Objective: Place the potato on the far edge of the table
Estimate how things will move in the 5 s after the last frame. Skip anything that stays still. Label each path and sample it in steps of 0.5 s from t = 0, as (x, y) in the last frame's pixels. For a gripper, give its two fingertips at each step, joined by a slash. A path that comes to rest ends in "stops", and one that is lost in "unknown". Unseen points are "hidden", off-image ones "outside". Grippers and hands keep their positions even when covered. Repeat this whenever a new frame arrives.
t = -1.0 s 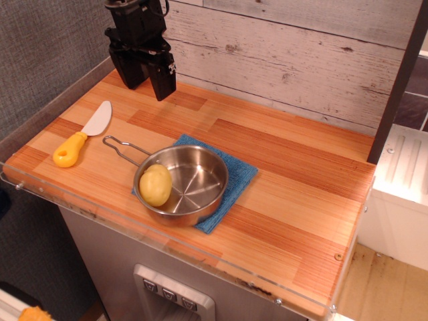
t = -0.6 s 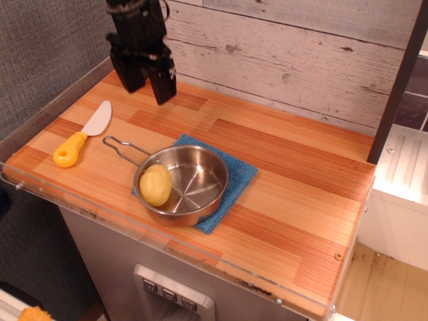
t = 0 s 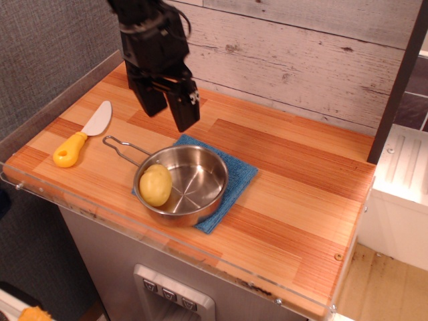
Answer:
yellow potato: (156, 185) (156, 186) (157, 187) (160, 187) (162, 186) (163, 152) (163, 97) (157, 84) (147, 101) stops
black robot gripper: (156, 112)/(186, 127) (147, 132)/(179, 153) (152, 171)/(182, 193) (152, 177)/(180, 197) (152, 184)/(179, 201) (152, 154)/(178, 168) (151, 99)/(177, 111) (144, 87)/(171, 98) (132, 105)/(160, 114) (130, 109)/(159, 116) (126, 97)/(159, 106)

